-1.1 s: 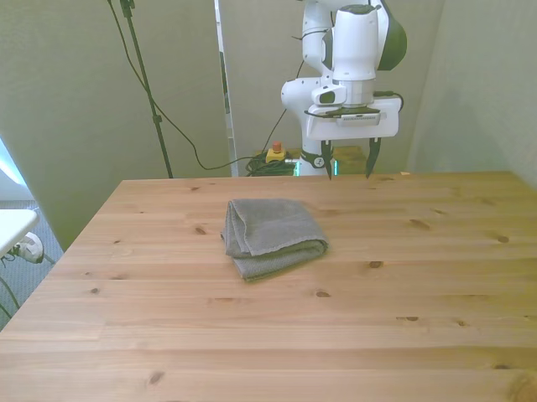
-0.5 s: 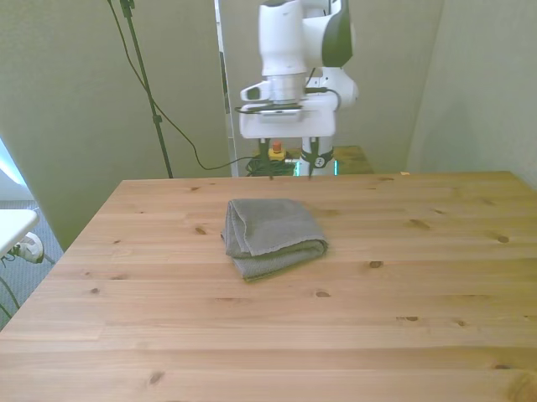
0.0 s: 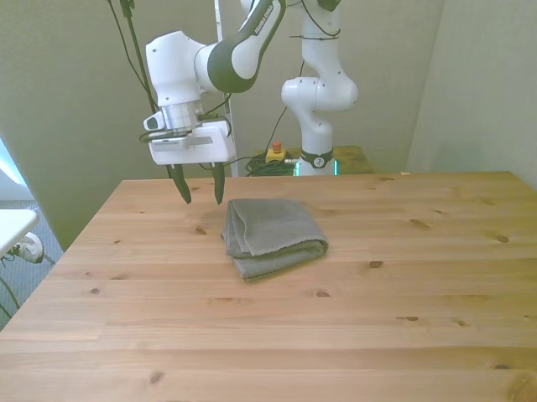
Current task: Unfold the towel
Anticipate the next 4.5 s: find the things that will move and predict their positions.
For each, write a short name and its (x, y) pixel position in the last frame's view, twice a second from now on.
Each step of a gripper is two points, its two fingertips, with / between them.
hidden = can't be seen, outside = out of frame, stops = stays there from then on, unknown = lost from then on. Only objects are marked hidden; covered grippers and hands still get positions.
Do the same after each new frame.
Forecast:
grey towel: (272, 237) (272, 237) (272, 237) (272, 237) (272, 236) (277, 235) (287, 235) (297, 235) (311, 235) (330, 235)
gripper: (191, 201)/(219, 202) (195, 204)/(226, 200) (230, 218)/(261, 208) (235, 222)/(265, 211) (240, 215)/(263, 207) (247, 210)/(255, 206) (254, 203)/(255, 203) (321, 192)/(321, 192) (371, 199)/(371, 199) (386, 203)/(386, 203)

